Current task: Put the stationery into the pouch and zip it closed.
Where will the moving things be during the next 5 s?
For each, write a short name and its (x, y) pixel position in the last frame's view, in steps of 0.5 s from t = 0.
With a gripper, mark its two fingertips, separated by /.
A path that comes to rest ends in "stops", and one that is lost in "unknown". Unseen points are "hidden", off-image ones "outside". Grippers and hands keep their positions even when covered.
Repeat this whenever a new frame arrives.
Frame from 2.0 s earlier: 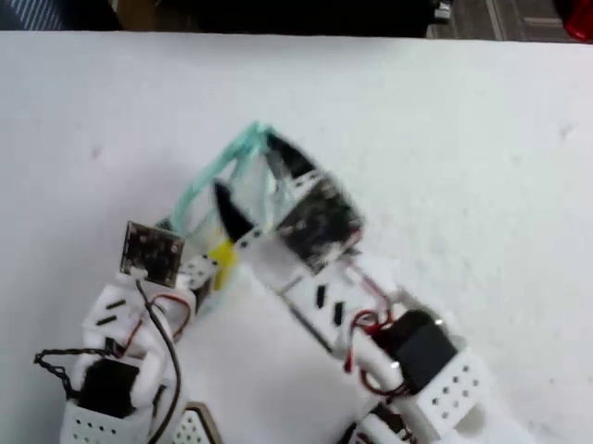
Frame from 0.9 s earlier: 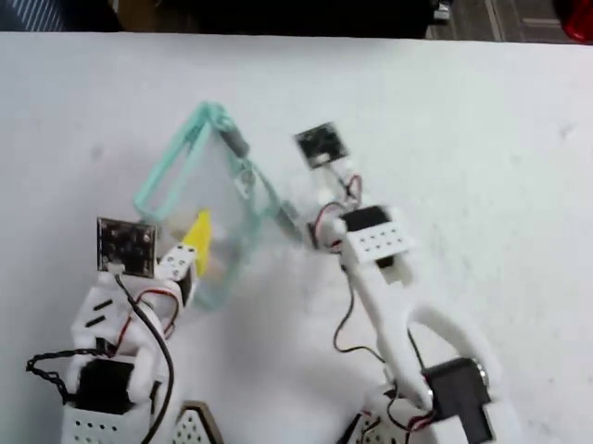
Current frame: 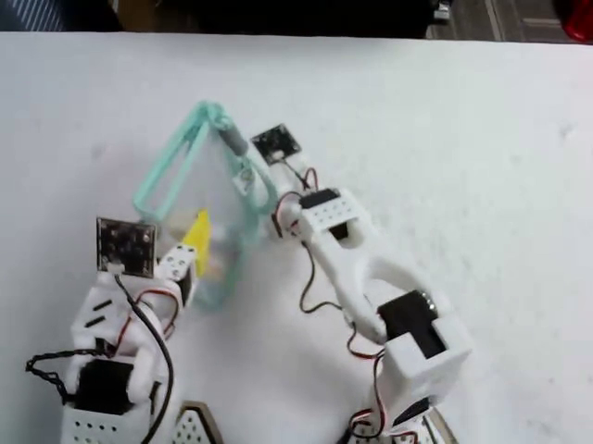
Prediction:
clear pouch with teal zipper: (204, 205) (204, 205) (209, 205) (212, 204) (214, 203) (216, 203) (230, 202) (241, 202) (237, 202) (227, 196) (230, 197)
small pencil lead case with barcode: (290, 220) (318, 215) (321, 215) hidden hidden hidden hidden (253, 158) (228, 161) (209, 155) hidden
left gripper: (185, 205)/(205, 209) (185, 205)/(205, 209) (193, 207)/(213, 211) (198, 208)/(219, 213) (203, 210)/(224, 216) (208, 211)/(230, 218) (221, 220)/(246, 234) (232, 228)/(258, 246) (231, 227)/(258, 247) stops
right gripper: (283, 221)/(302, 212) (313, 217)/(327, 211) (316, 216)/(330, 210) (320, 209)/(335, 203) (325, 202)/(339, 196) (329, 195)/(344, 190) (283, 177)/(304, 165) (241, 163)/(266, 147) (217, 165)/(238, 151) (204, 159)/(226, 143) (224, 148)/(253, 129)

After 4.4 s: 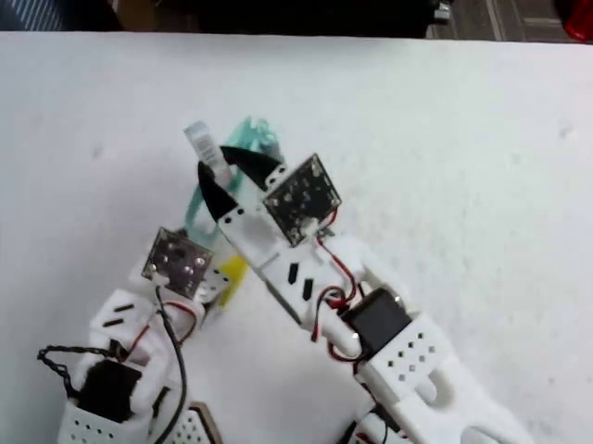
clear pouch with teal zipper: (227, 196) (229, 197) (232, 198) (238, 200) (248, 202) (258, 204) (262, 204) (262, 202) (262, 200) (275, 178) (294, 169)
left gripper: (227, 225)/(255, 243) (227, 225)/(255, 243) (227, 225)/(255, 243) (230, 226)/(257, 245) (237, 228)/(264, 248) (244, 230)/(271, 252) (246, 230)/(274, 253) (246, 230)/(274, 253) (246, 230)/(274, 253) (223, 225)/(268, 250) (180, 211)/(239, 229)
right gripper: (200, 161)/(221, 146) (220, 150)/(248, 132) (240, 140)/(275, 117) (250, 139)/(291, 115) (246, 155)/(290, 134) (242, 170)/(289, 152) (243, 180)/(284, 164) (245, 185)/(277, 171) (248, 190)/(269, 178) (265, 169)/(278, 159) (287, 162)/(293, 152)

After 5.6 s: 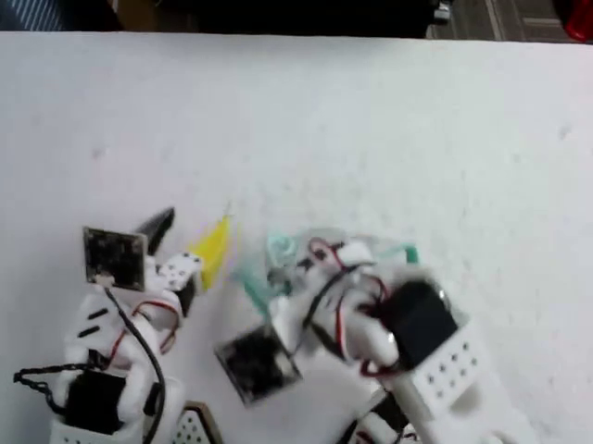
clear pouch with teal zipper: (321, 266) (317, 259) (316, 232) (312, 223) (304, 229) (296, 235) (293, 227) (289, 218) (283, 215) (276, 209) (273, 198)
left gripper: (173, 208)/(228, 217) (238, 227)/(284, 258) (221, 227)/(268, 252) (225, 228)/(271, 258) (230, 225)/(275, 255) (235, 223)/(279, 253) (237, 224)/(281, 255) (229, 224)/(275, 255) (216, 221)/(263, 251) (210, 221)/(258, 251) (221, 224)/(269, 259)
right gripper: (289, 274)/(290, 264) (284, 280)/(285, 270) (292, 237)/(296, 226) (289, 237)/(293, 226) (284, 254)/(288, 243) (280, 271)/(283, 261) (285, 253)/(289, 242) (286, 231)/(290, 220) (279, 224)/(284, 213) (272, 217)/(278, 207) (270, 212)/(277, 202)

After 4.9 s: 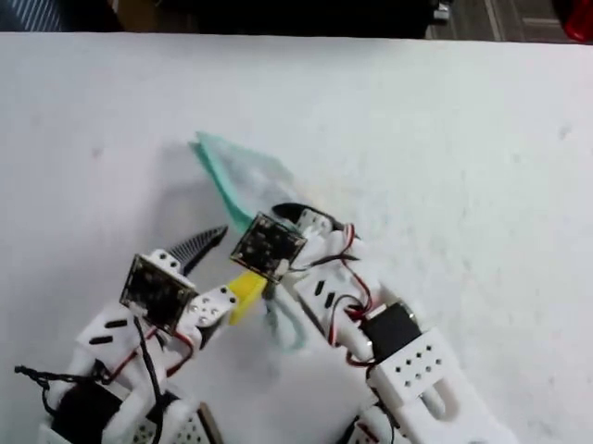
clear pouch with teal zipper: (269, 199) (289, 192) (299, 219) (309, 245) (308, 253) (298, 248) (280, 223) (274, 209) (274, 207) (273, 207) (266, 211)
left gripper: (227, 226)/(274, 265) (196, 216)/(250, 236) (209, 222)/(259, 254) (223, 228)/(268, 273) (239, 238)/(276, 287) (257, 252)/(284, 298) (251, 245)/(264, 262) (248, 238)/(256, 242) (248, 235)/(257, 239) stops
right gripper: (266, 216)/(272, 207) (284, 192)/(293, 183) (284, 223)/(291, 212) (284, 253)/(289, 242) (279, 269)/(283, 257) (270, 275)/(273, 262) (290, 256)/(291, 200) (301, 246)/(318, 176) (282, 236)/(317, 184) (254, 223)/(286, 183) (249, 211)/(264, 193)

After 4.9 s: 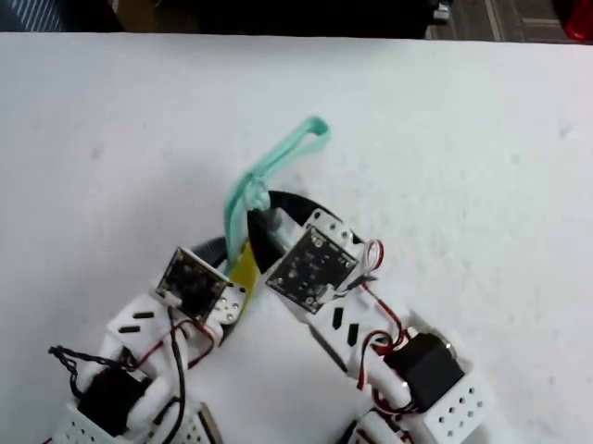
clear pouch with teal zipper: (267, 208) (263, 221) (246, 234) (239, 239) (239, 239) (242, 241) (245, 243) (232, 254) (225, 254) stops
left gripper: (244, 233)/(252, 237) (248, 237)/(259, 244) (233, 227)/(247, 231) (226, 224)/(240, 227) (224, 227)/(238, 231) (225, 233)/(244, 240) (225, 240)/(250, 249) (210, 238)/(238, 251) (203, 236)/(215, 240) (201, 234)/(211, 238) (201, 233)/(211, 237)
right gripper: (249, 209)/(265, 191) (246, 219)/(262, 199) (249, 208)/(263, 189) (242, 193)/(255, 173) (233, 179)/(244, 160) (245, 181)/(256, 163) (257, 183)/(269, 166) (250, 202)/(264, 185) (236, 187)/(249, 169) (233, 157)/(246, 139) (236, 151)/(249, 135)

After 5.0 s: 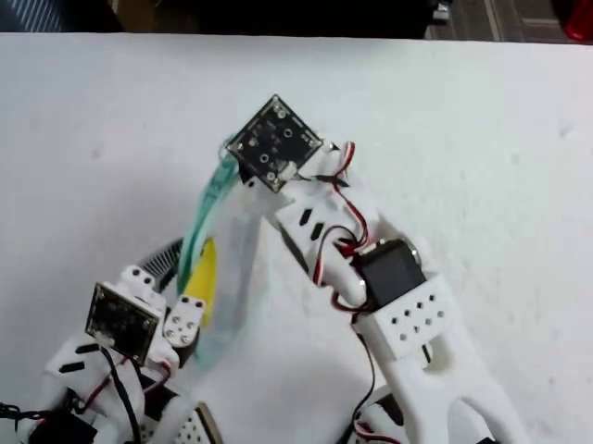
clear pouch with teal zipper: (224, 250) (225, 249) (225, 248) (225, 247) (232, 248) (230, 250) (228, 250) (228, 251) (228, 251) (230, 249) (234, 237)
left gripper: (201, 233)/(211, 237) (203, 234)/(214, 239) (203, 234)/(214, 238) (204, 234)/(214, 238) (206, 236)/(216, 241) (204, 240)/(214, 244) (202, 242)/(212, 246) (203, 243)/(212, 248) (203, 244)/(214, 248) (206, 247)/(234, 264) (206, 252)/(259, 286)
right gripper: (236, 151)/(249, 135) (276, 120)/(286, 107) (275, 119)/(285, 106) (274, 118)/(284, 105) (297, 124)/(309, 109) (387, 133)/(451, 122) (303, 151)/(367, 138) (232, 179)/(287, 160) (224, 193)/(258, 176) (226, 189)/(245, 179) (227, 175)/(243, 169)

